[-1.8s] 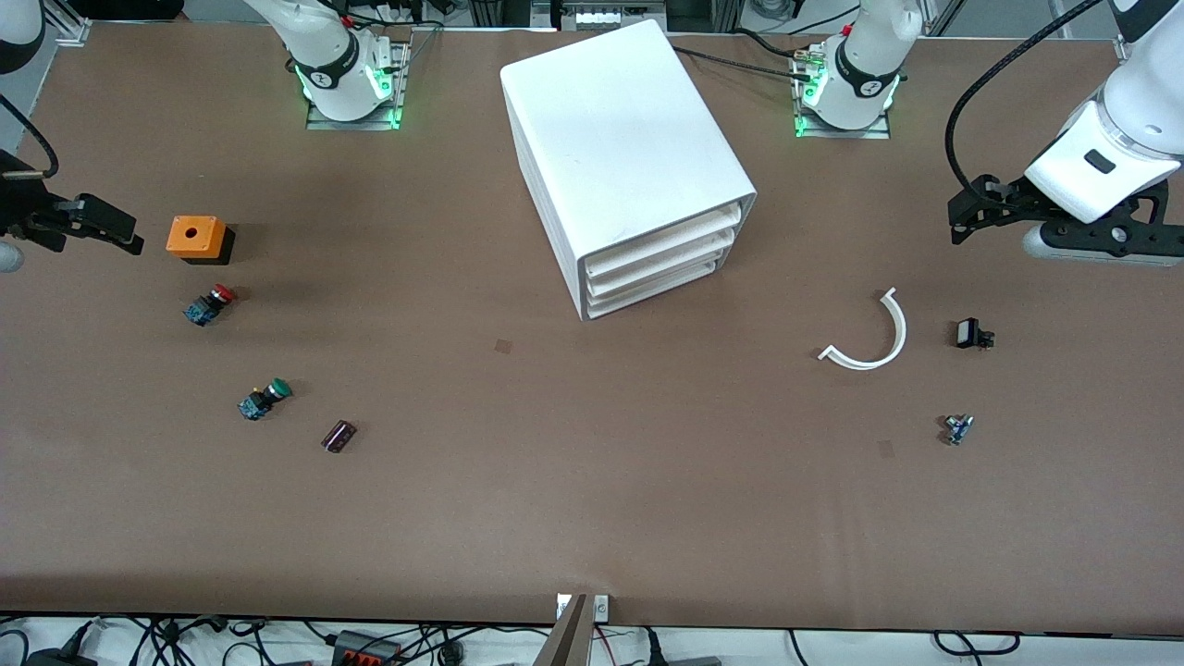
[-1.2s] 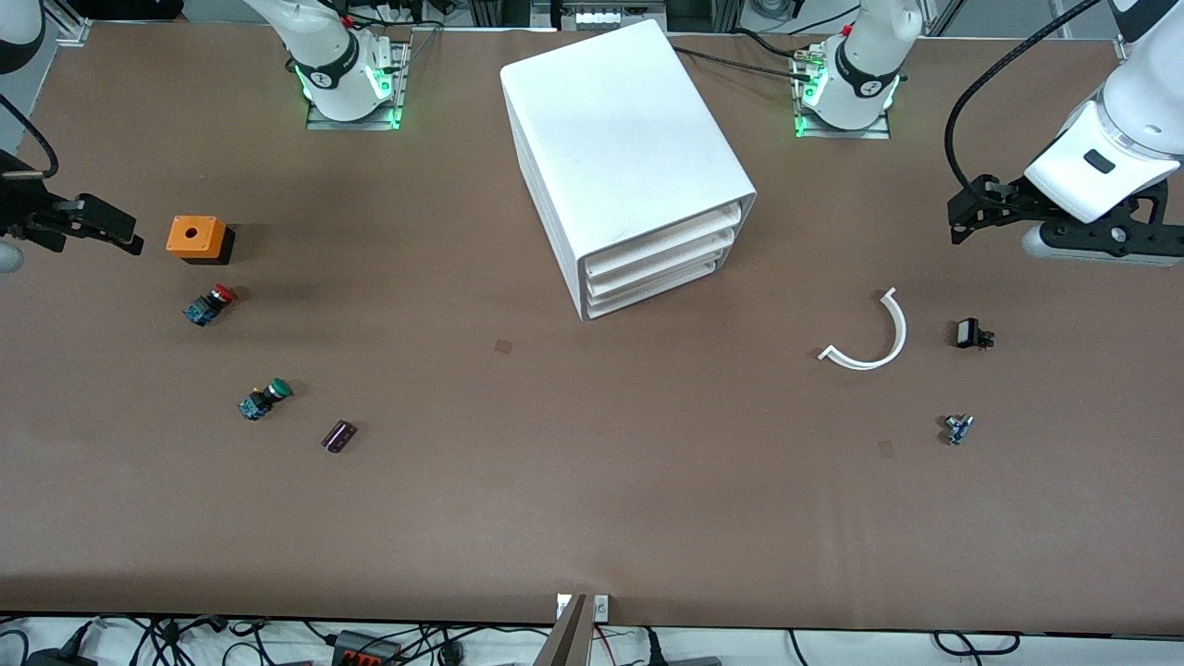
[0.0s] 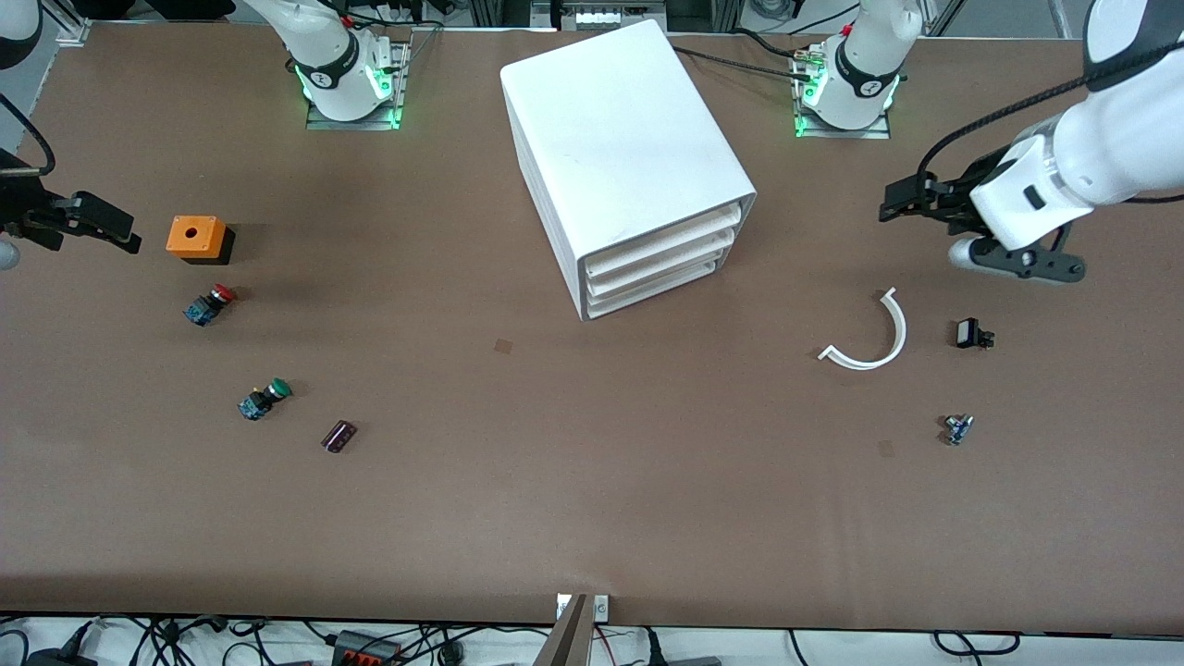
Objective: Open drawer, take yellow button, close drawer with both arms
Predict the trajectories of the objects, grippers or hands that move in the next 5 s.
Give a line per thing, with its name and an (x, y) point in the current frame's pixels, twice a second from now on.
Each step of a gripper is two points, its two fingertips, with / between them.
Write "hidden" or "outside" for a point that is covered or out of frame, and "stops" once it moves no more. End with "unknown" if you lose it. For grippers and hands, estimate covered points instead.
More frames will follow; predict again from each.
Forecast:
white top drawer: (633, 155) (633, 155) (633, 155) (633, 155) (633, 155) (637, 167) (656, 213) (663, 229) (670, 245) stops
yellow push button: hidden hidden hidden hidden hidden hidden (664, 263) (671, 280) (678, 297) stops
robot's left gripper: (882, 215)/(945, 228) (779, 206)/(823, 230) (735, 231)/(753, 263) (720, 243)/(723, 266) (696, 223)/(698, 242) (686, 224)/(687, 227) (719, 278)/(720, 281) (738, 304)/(742, 320) (792, 300)/(815, 331) (893, 313)/(943, 351) (959, 347)/(1028, 375)
robot's right gripper: (62, 244)/(134, 247) (58, 243)/(130, 246) (59, 243)/(130, 246) (59, 243)/(131, 246) (60, 243)/(132, 246) (60, 243)/(132, 246) (63, 244)/(134, 247) (112, 265)/(182, 263) (194, 292)/(261, 287) (318, 289)/(381, 302) (434, 285)/(483, 321)

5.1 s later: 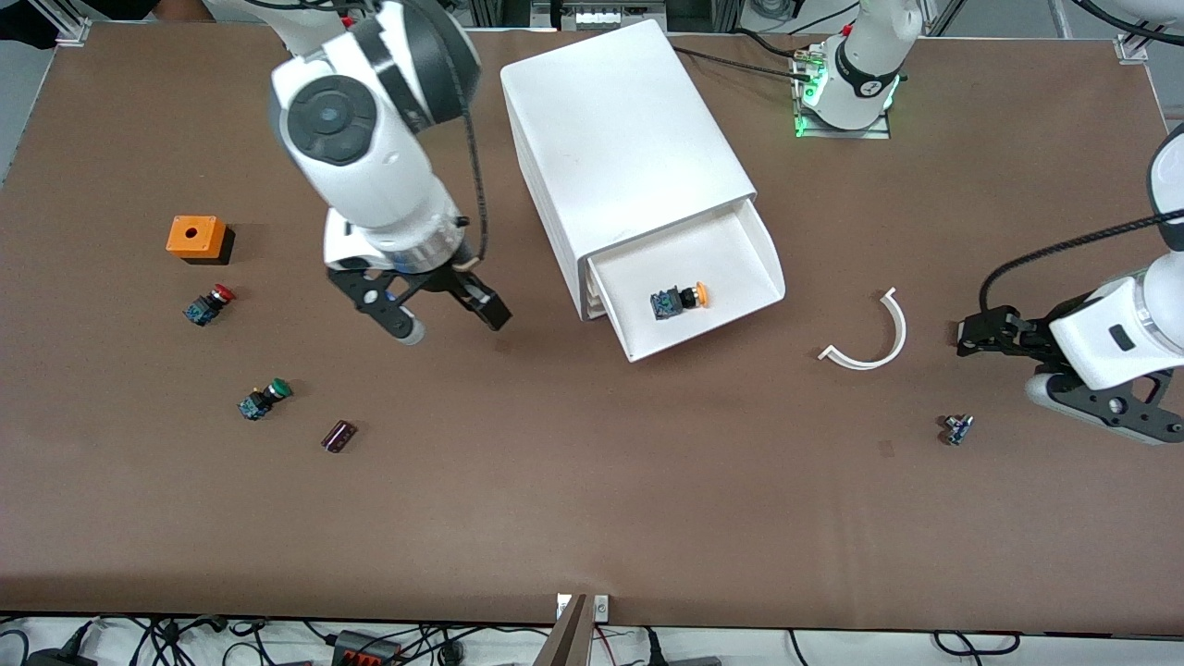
yellow push button: (679, 300) (679, 300) (679, 300) (679, 300) (679, 300) (679, 300) (679, 300) (679, 300) (682, 306) (673, 316) (646, 328)
robot's left gripper: (964, 350)/(1035, 375) (979, 328)/(1054, 345) stops
robot's right gripper: (451, 285)/(497, 324) (536, 282)/(565, 333) (582, 274)/(597, 329) (612, 276)/(620, 332) (635, 280)/(638, 336) (652, 282)/(652, 336) (660, 291)/(657, 344) (670, 284)/(666, 336) (672, 300)/(671, 325) (678, 300)/(676, 323) (664, 317)/(662, 341)

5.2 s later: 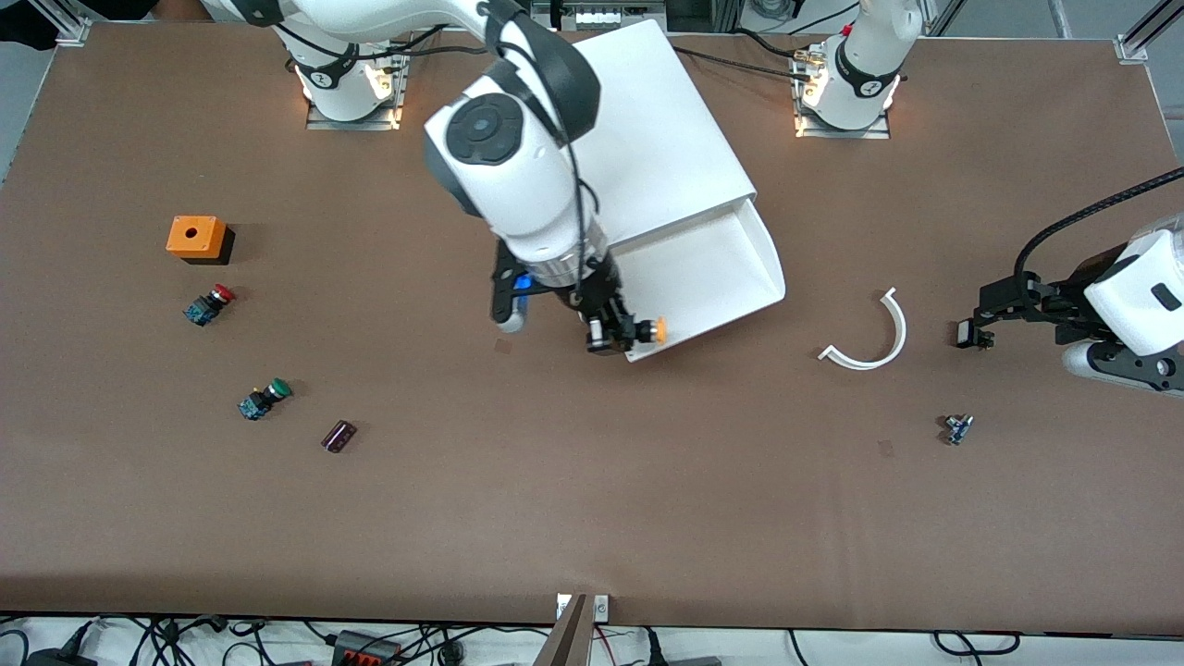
white top drawer: (672, 248) (672, 248) (672, 248) (672, 248) (672, 248) (672, 248) (672, 248) (665, 233) (648, 195) (633, 156) (633, 155)
yellow push button: (635, 333) (542, 331) (439, 318) (388, 320) (368, 321) (378, 336) (390, 345) stops
robot's left gripper: (978, 319)/(1054, 336) (977, 319)/(1052, 336) (977, 319)/(1052, 336) (977, 319)/(1052, 336) (976, 319)/(1052, 335) (888, 338)/(956, 334) (741, 367)/(797, 347) (698, 361)/(749, 340) (661, 303)/(711, 281) (640, 271)/(690, 250) (643, 270)/(693, 249)
robot's right gripper: (626, 323)/(626, 348) (521, 328)/(533, 352) (419, 324)/(439, 340) (362, 328)/(385, 334) (356, 332)/(379, 330) (366, 352)/(386, 347) (381, 360)/(401, 352) (381, 362)/(408, 351) (346, 368)/(398, 356) (253, 331)/(318, 323) (158, 321)/(230, 321)

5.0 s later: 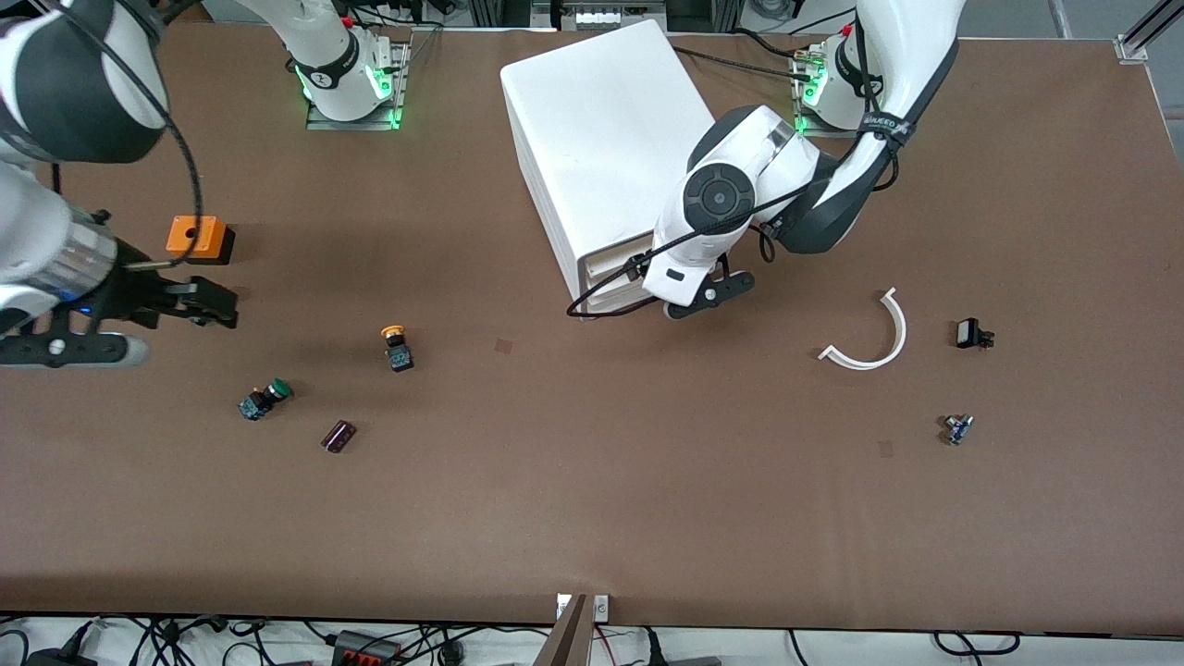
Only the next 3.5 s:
robot's left gripper: (643, 270)/(693, 249) (739, 309)/(798, 287) (883, 309)/(955, 306) (977, 235)/(1054, 238) (982, 226)/(1057, 230) stops
robot's right gripper: (158, 321)/(230, 321) (42, 299)/(117, 308) (19, 291)/(94, 300) (44, 263)/(118, 270) (54, 252)/(127, 259) (57, 248)/(130, 254) (48, 246)/(123, 252) (47, 245)/(122, 252)

